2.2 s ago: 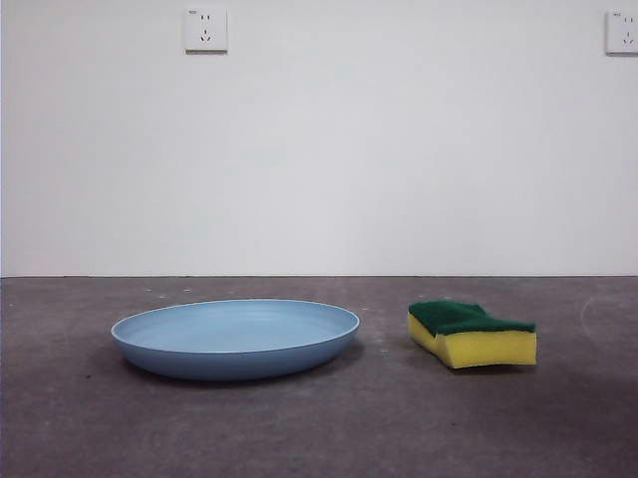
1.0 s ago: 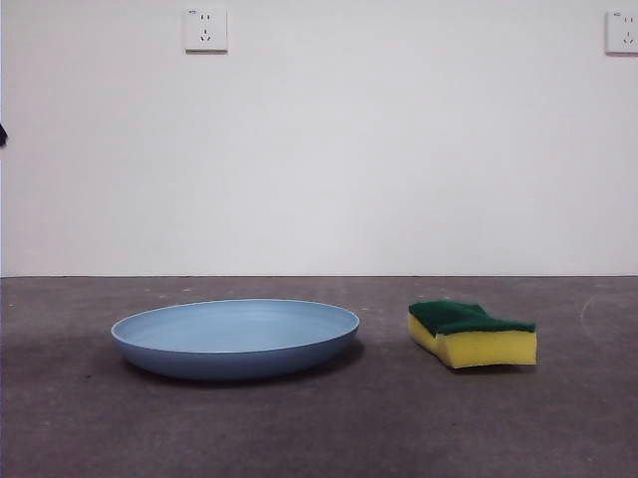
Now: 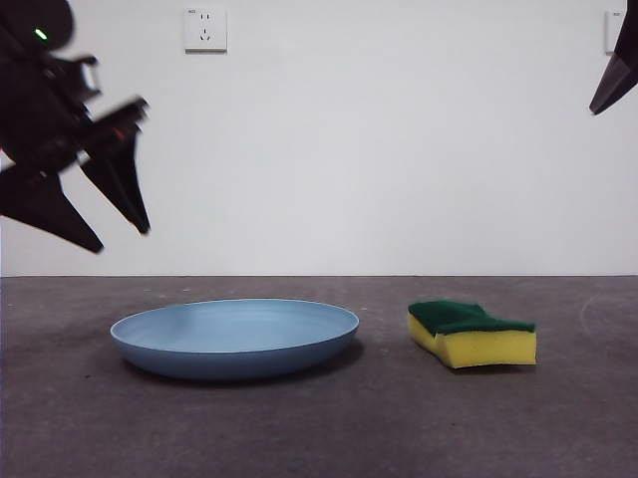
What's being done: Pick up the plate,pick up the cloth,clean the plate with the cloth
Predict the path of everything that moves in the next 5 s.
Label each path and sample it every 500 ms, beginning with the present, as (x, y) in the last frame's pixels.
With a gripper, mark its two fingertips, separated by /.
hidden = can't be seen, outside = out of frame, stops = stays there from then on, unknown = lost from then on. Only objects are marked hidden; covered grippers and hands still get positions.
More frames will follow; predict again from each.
blue plate: (235, 339) (235, 339) (233, 328) (205, 155) (194, 155) (215, 227) (314, 262) (327, 251) (358, 219) (338, 237) (242, 313)
green and yellow sponge: (471, 335) (471, 335) (471, 335) (471, 335) (470, 338) (423, 298) (342, 232) (383, 270) (299, 226) (357, 200) (403, 96)
left gripper: (147, 232)/(100, 250) (165, 330)/(119, 344) (147, 313)/(134, 308) (119, 134)/(107, 130) (108, 132)/(96, 128) (130, 191)/(118, 188) (220, 227)/(208, 223) (233, 212)/(221, 211) (253, 191)/(241, 193) (230, 221)/(218, 219) (156, 291)/(145, 286)
right gripper: (592, 113)/(636, 153) (591, 112)/(636, 153) (556, 88)/(620, 128) (447, 216)/(499, 221) (462, 331)/(491, 330) (424, 289)/(434, 290) (343, 226)/(352, 229) (385, 267)/(395, 269) (308, 220)/(319, 225) (362, 201)/(372, 203) (409, 89)/(419, 91)

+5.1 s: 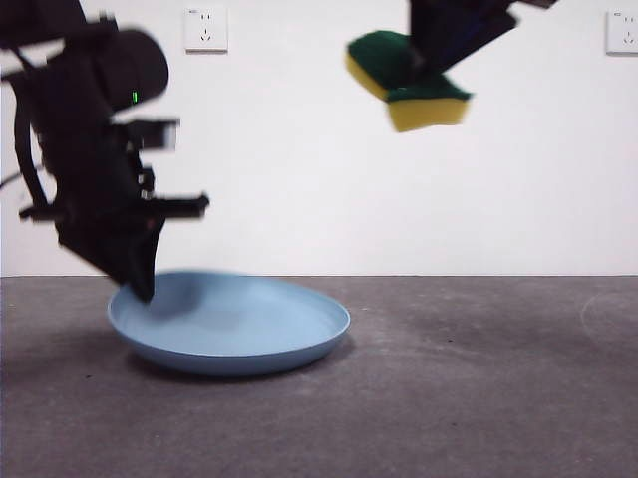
blue plate: (228, 324) (223, 337) stops
green and yellow sponge: (409, 82) (461, 140) (455, 287) (444, 323) (440, 320) (437, 319) stops
left gripper: (147, 300)/(136, 295) (160, 266)/(112, 262) (155, 90)/(102, 102) (145, 45)/(91, 63) (139, 51)/(84, 67) (147, 31)/(98, 55) (164, 0)/(124, 35) outside outside outside outside
right gripper: (415, 74)/(425, 76) (466, 130)/(476, 131) (446, 296)/(494, 292) (426, 329)/(514, 323) (445, 294)/(544, 288) (465, 151)/(539, 179) (464, 0)/(503, 69) outside (528, 0)/(570, 2) stops

